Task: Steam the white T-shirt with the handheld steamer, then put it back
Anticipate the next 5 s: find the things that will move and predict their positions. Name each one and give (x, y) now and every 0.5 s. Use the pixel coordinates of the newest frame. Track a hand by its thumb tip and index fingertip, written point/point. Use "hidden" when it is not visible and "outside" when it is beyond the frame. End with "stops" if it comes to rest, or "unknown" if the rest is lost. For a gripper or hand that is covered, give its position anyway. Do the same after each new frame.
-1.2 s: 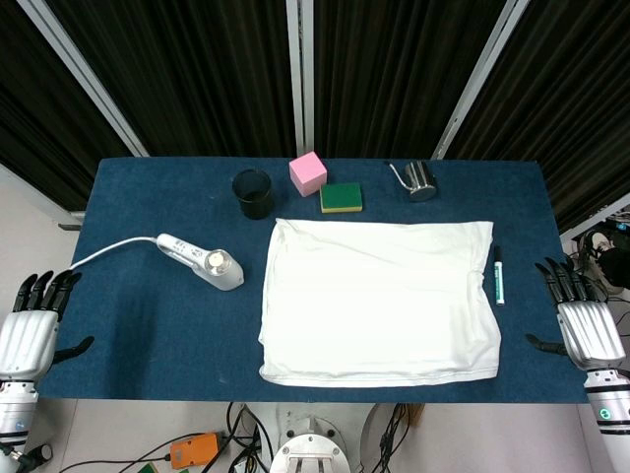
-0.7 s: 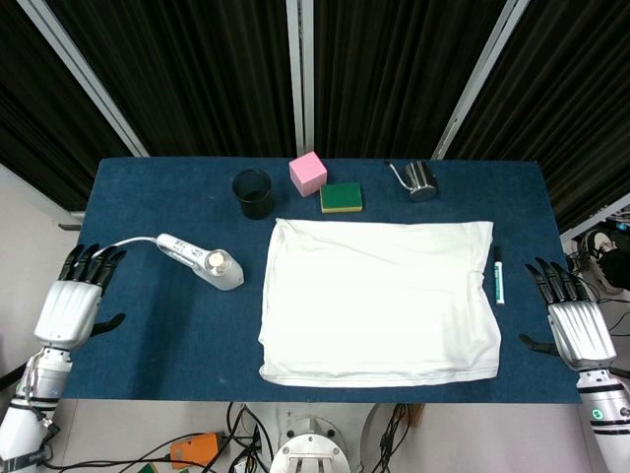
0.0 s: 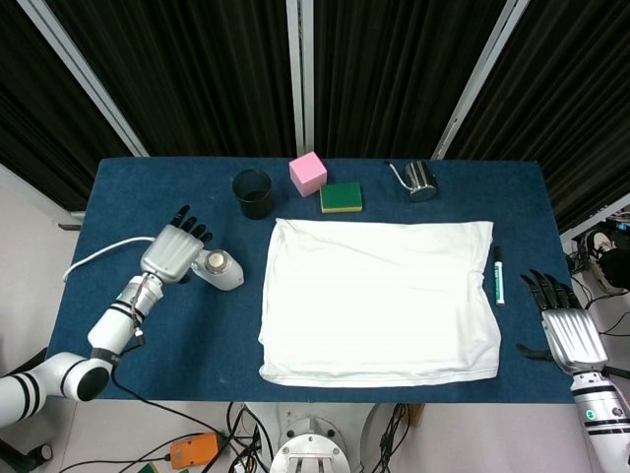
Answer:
white handheld steamer: (202, 263) (202, 263) (202, 263) (201, 265) (202, 269) (213, 275) (264, 290) (305, 299) (296, 287) (279, 277) (291, 296)
left robot hand: (189, 279)/(212, 236) (188, 277)/(210, 237) (188, 278)/(206, 246) (192, 279)/(203, 253) (197, 283)/(202, 261) (207, 290)/(211, 266) (255, 303)/(265, 286) (295, 311)/(310, 299) (287, 299)/(301, 285) (272, 290)/(283, 272) (283, 309)/(296, 290)
right robot hand: (516, 346)/(521, 275) (517, 348)/(522, 278) (516, 350)/(522, 280) (516, 348)/(523, 280) (515, 348)/(523, 279) (486, 354)/(481, 294) (464, 357)/(444, 314) (461, 356)/(436, 322) (463, 355)/(438, 322) (464, 352)/(440, 319) (466, 351)/(443, 318)

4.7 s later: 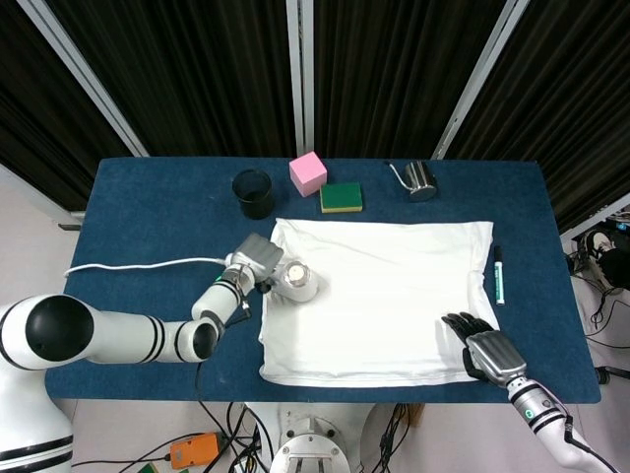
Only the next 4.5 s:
white handheld steamer: (275, 276) (301, 309) (258, 292) (267, 305) (274, 315) (236, 301) (201, 279) stops
left robot hand: (268, 290)/(279, 270) (292, 322)/(307, 304) (251, 306)/(261, 286) (258, 320)/(270, 300) (264, 329)/(278, 310) (229, 316)/(239, 294) (198, 295)/(199, 269) (196, 296)/(197, 261) (175, 297)/(176, 238) (109, 285)/(81, 220)
right robot hand: (466, 351)/(441, 317) (467, 352)/(444, 318) (465, 350)/(441, 317) (465, 349)/(442, 316) (466, 348)/(442, 316) (469, 344)/(445, 311) (481, 334)/(459, 299) (484, 330)/(463, 295) (500, 321)/(487, 277) (537, 315)/(546, 241)

